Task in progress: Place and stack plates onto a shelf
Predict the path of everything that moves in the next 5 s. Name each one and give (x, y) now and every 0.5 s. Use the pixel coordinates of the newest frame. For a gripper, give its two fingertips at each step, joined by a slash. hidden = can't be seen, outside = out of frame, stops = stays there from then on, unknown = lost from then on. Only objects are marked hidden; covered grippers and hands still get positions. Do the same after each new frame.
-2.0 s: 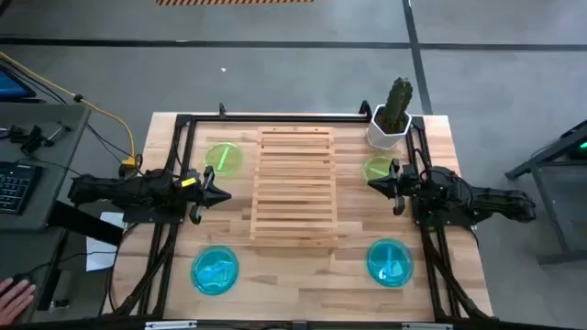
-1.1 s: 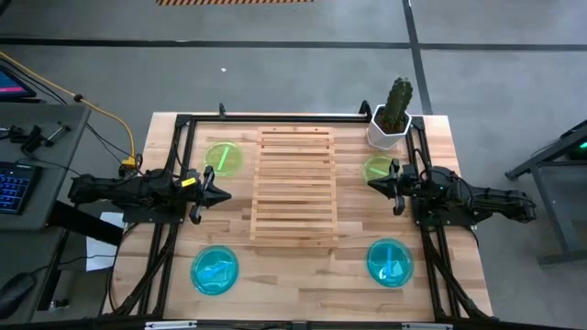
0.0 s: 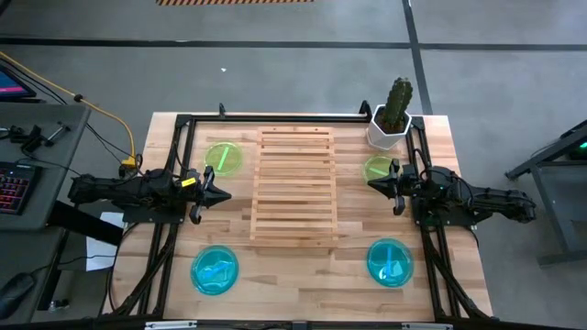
robot's right gripper: (368, 183)/(368, 183) (368, 183)/(368, 183) (387, 154)/(387, 154) (365, 160)/(369, 161) (380, 187)/(389, 192) (385, 188)/(392, 195) (382, 183)/(388, 190) (392, 184)/(392, 185) (389, 184)/(389, 184) (390, 174)/(390, 174) (404, 161)/(404, 161)

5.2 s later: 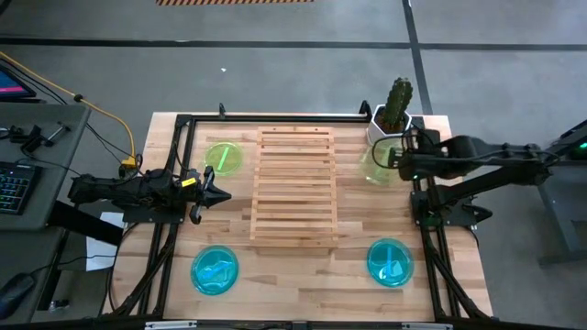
translucent green plate: (382, 162) (370, 131) (314, 138) (303, 142) (301, 145) (296, 148) stops
robot's left gripper: (231, 197)/(231, 197) (231, 197)/(231, 197) (231, 197)/(231, 197) (231, 197)/(231, 197) (231, 197)/(231, 197) (231, 197)/(231, 197) (231, 197)/(231, 197) (231, 197)/(231, 197) (231, 197)/(231, 197) (231, 197)/(231, 197) (199, 154)/(199, 154)
robot's right gripper: (404, 155)/(404, 155) (394, 128)/(394, 128) (336, 128)/(336, 128) (317, 133)/(317, 133) (332, 130)/(332, 130) (313, 134)/(313, 134) (313, 132)/(313, 132) (313, 131)/(314, 131) (326, 114)/(331, 114) (358, 133)/(362, 129) (363, 143)/(368, 138)

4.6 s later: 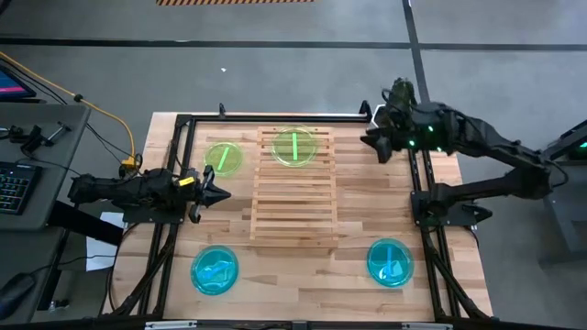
translucent blue plate: (215, 270) (215, 270) (215, 270) (215, 270) (215, 270) (215, 269) (213, 271) (207, 281) (252, 247) (272, 228) (283, 215)
robot's left gripper: (230, 195)/(230, 195) (206, 155)/(206, 155) (222, 194)/(222, 194) (215, 231)/(214, 240) (220, 240)/(218, 250) (219, 246)/(218, 256) (219, 250)/(219, 250) (207, 257)/(207, 257) (237, 222)/(237, 222) (278, 189)/(278, 189) (275, 188)/(275, 188)

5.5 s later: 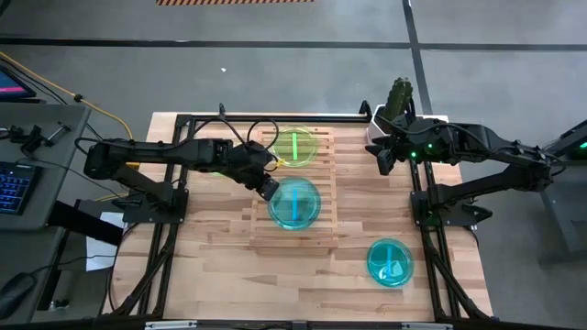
translucent green plate: (224, 159) (224, 159) (224, 159) (224, 159) (224, 159) (224, 159) (224, 159) (224, 159) (223, 157) (219, 127) (251, 136)
robot's left gripper: (275, 187)/(275, 187) (272, 177)/(276, 179) (248, 129)/(251, 133) (241, 134)/(242, 138) (209, 136)/(216, 134) (202, 168)/(208, 163) (206, 169)/(211, 164) (206, 169)/(211, 165) (206, 164)/(206, 164) (204, 139)/(204, 139) (221, 93)/(221, 93)

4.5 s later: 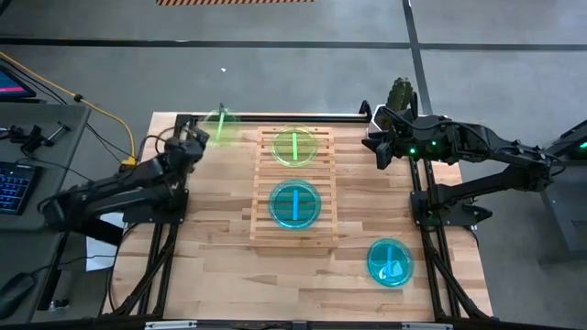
translucent green plate: (219, 127) (251, 136) (283, 145) (298, 147) (293, 143) (295, 144) stops
robot's left gripper: (204, 139)/(204, 139) (221, 93)/(221, 93) (282, 127)/(282, 127) (277, 126)/(277, 126) (274, 130)/(274, 130) (274, 132)/(276, 132) (275, 124)/(281, 126) (266, 121)/(270, 127) (241, 146)/(241, 152) stops
robot's right gripper: (363, 141)/(368, 137) (363, 141)/(368, 137) (363, 141)/(368, 136) (363, 141)/(368, 136) (363, 141)/(368, 136) (363, 141)/(368, 137) (363, 141)/(368, 137) (363, 141)/(368, 136) (360, 144)/(364, 138) (363, 172)/(364, 167) (393, 239)/(398, 233)

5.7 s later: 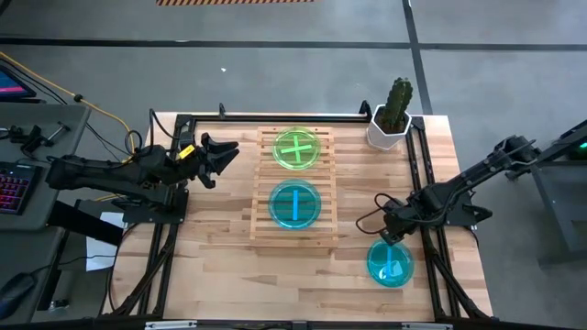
translucent blue plate: (390, 262) (390, 262) (389, 262) (385, 259) (384, 272) (369, 275) (319, 223) (297, 206) stops
robot's right gripper: (391, 238)/(398, 234) (391, 242)/(396, 237) (390, 246)/(395, 240) (394, 245)/(396, 243) (399, 253)/(399, 253) (389, 262)/(389, 262) (346, 218)/(346, 218) (318, 201)/(318, 201) (320, 201)/(320, 201) (317, 197)/(320, 196) (316, 199)/(320, 198)

